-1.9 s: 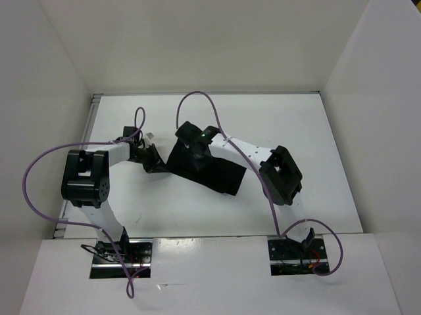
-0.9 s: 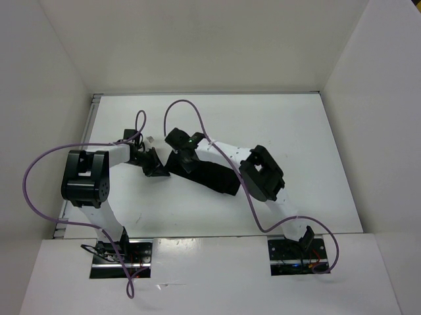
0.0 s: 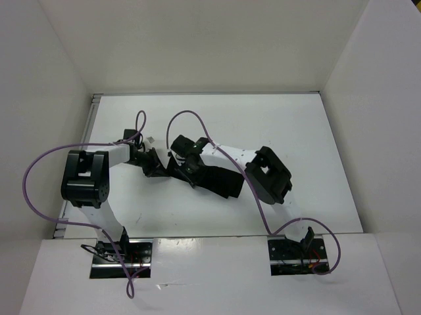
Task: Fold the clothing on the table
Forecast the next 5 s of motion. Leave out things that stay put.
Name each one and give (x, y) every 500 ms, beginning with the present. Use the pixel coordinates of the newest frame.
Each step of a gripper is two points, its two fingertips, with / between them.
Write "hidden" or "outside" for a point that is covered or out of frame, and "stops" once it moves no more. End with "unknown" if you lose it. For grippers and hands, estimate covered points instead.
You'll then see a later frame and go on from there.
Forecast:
robot's left gripper: (170, 175)/(170, 175) (174, 130)/(174, 130) (171, 143)/(171, 143) (169, 163)/(169, 163) (167, 162)/(167, 162) (167, 161)/(167, 161) (169, 169)/(169, 169) stops
robot's right gripper: (193, 187)/(196, 184) (226, 159)/(232, 158) (243, 155)/(249, 156) (246, 155)/(252, 156) (244, 160)/(251, 161) (244, 159)/(250, 161) (245, 157)/(252, 159) (242, 160)/(249, 163) (241, 168)/(245, 170) (243, 169)/(243, 169) (247, 158)/(247, 158)

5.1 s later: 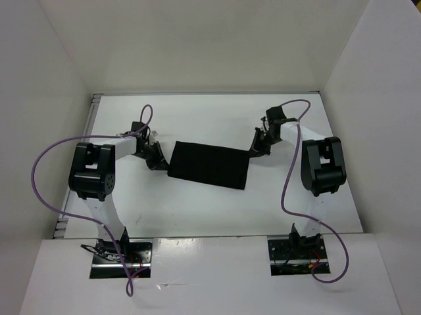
robot's left gripper: (171, 170)/(171, 170) (171, 170)/(171, 170) (170, 141)/(170, 141) (177, 126)/(177, 126) (177, 128)/(177, 128) (178, 132)/(178, 132) (183, 137)/(183, 137) (206, 154)/(206, 154) (215, 150)/(215, 150) (216, 155)/(216, 155) (222, 155)/(222, 155)
robot's right gripper: (247, 156)/(247, 156) (245, 151)/(250, 154) (246, 148)/(255, 153) (235, 169)/(244, 173) (235, 171)/(244, 176) (236, 176)/(247, 181) (236, 178)/(236, 178) (245, 176)/(245, 176) (246, 176)/(246, 176) (245, 167)/(245, 167) (238, 148)/(238, 148)

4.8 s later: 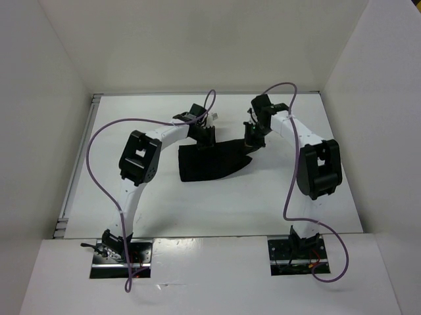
black cloth: (213, 160) (212, 160) (210, 160) (207, 161) (204, 162) (203, 161) (203, 162) stops
robot's left gripper: (218, 155)/(218, 155) (221, 155)/(224, 154) (177, 134)/(178, 133) (184, 161)/(184, 161) (189, 161)/(189, 161) (189, 161)/(189, 161) (189, 161)/(189, 161) (189, 161)/(189, 161) (189, 161)/(189, 161) (179, 138)/(182, 137) (190, 154)/(190, 154)
robot's right gripper: (243, 154)/(243, 154) (234, 151)/(234, 151) (237, 153)/(237, 153) (225, 151)/(225, 151) (201, 158)/(201, 158) (192, 158)/(192, 158) (201, 164)/(201, 164) (198, 164)/(198, 164) (188, 167)/(190, 167) (182, 144)/(189, 143) (225, 166)/(226, 166)

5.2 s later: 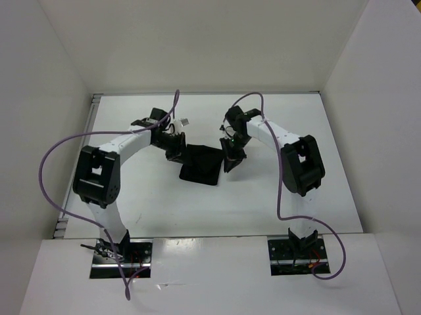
robot's left gripper: (192, 164)/(192, 164) (189, 171)/(189, 171) (186, 173)/(186, 173) (185, 153)/(185, 153) (200, 155)/(200, 155) (201, 165)/(201, 165) (193, 165)/(193, 165) (168, 148)/(168, 148) (195, 138)/(195, 138) (203, 161)/(203, 161) (191, 149)/(191, 149)
robot's right gripper: (225, 171)/(226, 171) (216, 170)/(217, 171) (201, 152)/(202, 152) (208, 123)/(211, 124) (214, 157)/(214, 157) (210, 168)/(210, 168) (209, 172)/(209, 172) stops

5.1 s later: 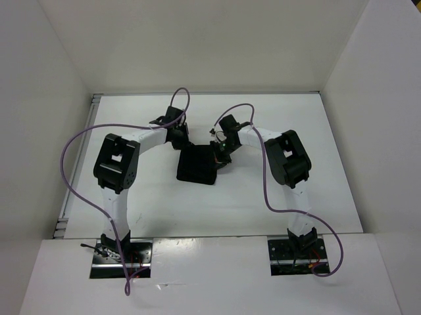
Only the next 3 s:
robot's left gripper: (190, 148)/(190, 148) (178, 159)/(178, 159) (175, 155)/(175, 155) (173, 164)/(173, 164) (167, 152)/(176, 149) (165, 164)/(180, 158) (168, 162)/(183, 155)
robot's right gripper: (209, 172)/(209, 172) (211, 163)/(212, 163) (195, 143)/(196, 143) (191, 158)/(191, 158) (209, 141)/(211, 142) (242, 155)/(253, 161) (247, 135)/(260, 143)

